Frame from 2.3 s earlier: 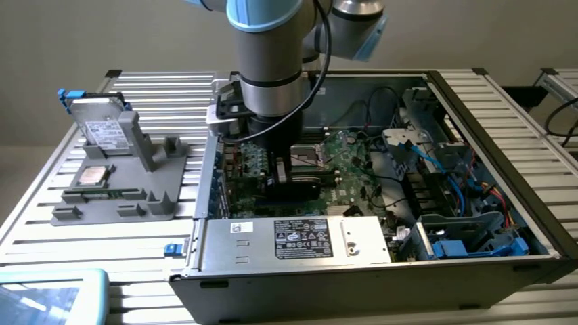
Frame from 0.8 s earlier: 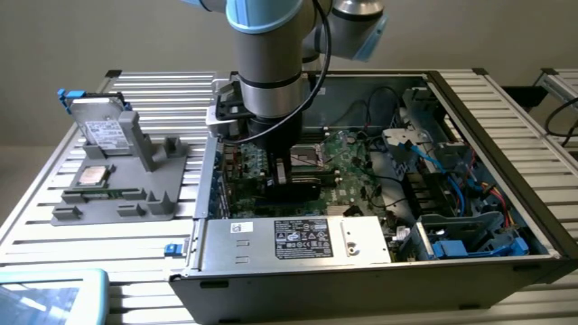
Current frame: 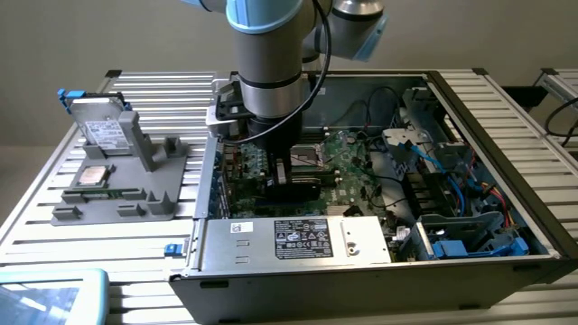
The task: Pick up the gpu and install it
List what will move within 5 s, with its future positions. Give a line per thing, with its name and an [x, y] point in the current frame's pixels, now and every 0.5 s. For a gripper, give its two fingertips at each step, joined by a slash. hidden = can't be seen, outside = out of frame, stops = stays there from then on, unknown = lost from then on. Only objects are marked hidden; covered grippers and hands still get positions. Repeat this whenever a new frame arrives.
gripper: [279, 187]/[280, 195] [279, 187]/[280, 195] [279, 188]/[280, 196] [279, 188]/[280, 196] [279, 188]/[280, 196] [279, 184]/[281, 198] [279, 178]/[281, 192] [280, 170]/[283, 184] stops

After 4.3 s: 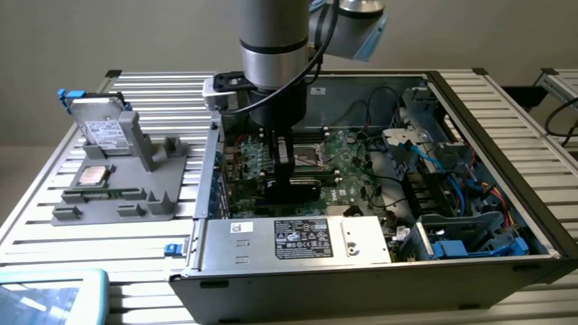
gripper: [280, 168]/[282, 183] [279, 168]/[281, 183] [278, 168]/[280, 183] [278, 168]/[280, 183] [278, 172]/[279, 180] [278, 176]/[278, 176] [275, 176]/[275, 177] [274, 175]/[274, 176] [272, 175]/[272, 176] stops

